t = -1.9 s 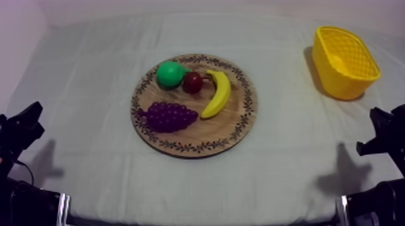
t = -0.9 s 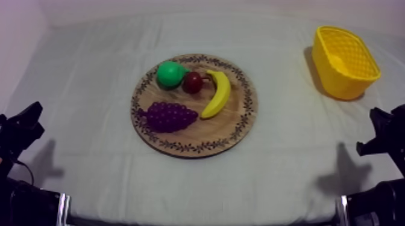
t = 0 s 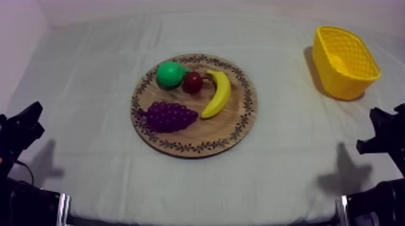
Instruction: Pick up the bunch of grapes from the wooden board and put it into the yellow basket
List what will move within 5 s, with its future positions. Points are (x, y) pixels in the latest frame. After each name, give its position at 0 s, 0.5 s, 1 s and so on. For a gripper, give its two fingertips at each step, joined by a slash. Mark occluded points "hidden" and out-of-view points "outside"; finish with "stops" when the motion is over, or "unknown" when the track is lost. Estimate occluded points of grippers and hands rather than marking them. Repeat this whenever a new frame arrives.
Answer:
robot's right gripper: (376, 114)/(377, 114) (375, 110)/(376, 109) (381, 68)/(381, 68) (351, 15)/(352, 15) outside (208, 5)/(208, 4) (163, 43)/(163, 43) (167, 69)/(167, 67) (171, 88)/(181, 55) (171, 108)/(182, 61) (170, 125)/(178, 83)

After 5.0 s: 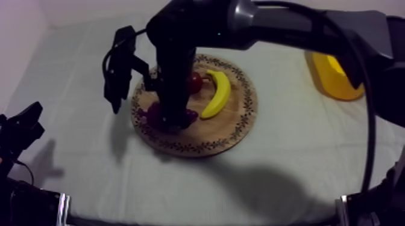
purple bunch of grapes: (169, 117) (169, 117) (174, 102) (185, 73) (252, 4) hidden hidden (356, 40) (346, 52) (337, 64) (340, 65)
robot's right gripper: (170, 125)/(178, 83) (171, 128)/(178, 92) (174, 122)/(178, 96) (190, 85)/(196, 58) (249, 17)/outside outside (359, 9)/(380, 10) (348, 42)/(367, 42) (337, 50)/(360, 48) (350, 35)/(378, 33) (378, 26)/(403, 27)

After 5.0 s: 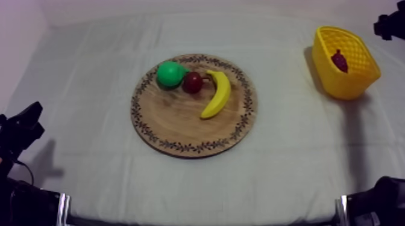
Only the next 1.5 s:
robot's right gripper: (378, 26)/(403, 27) (380, 50)/outside (378, 84)/(397, 80) (379, 103)/(380, 103)

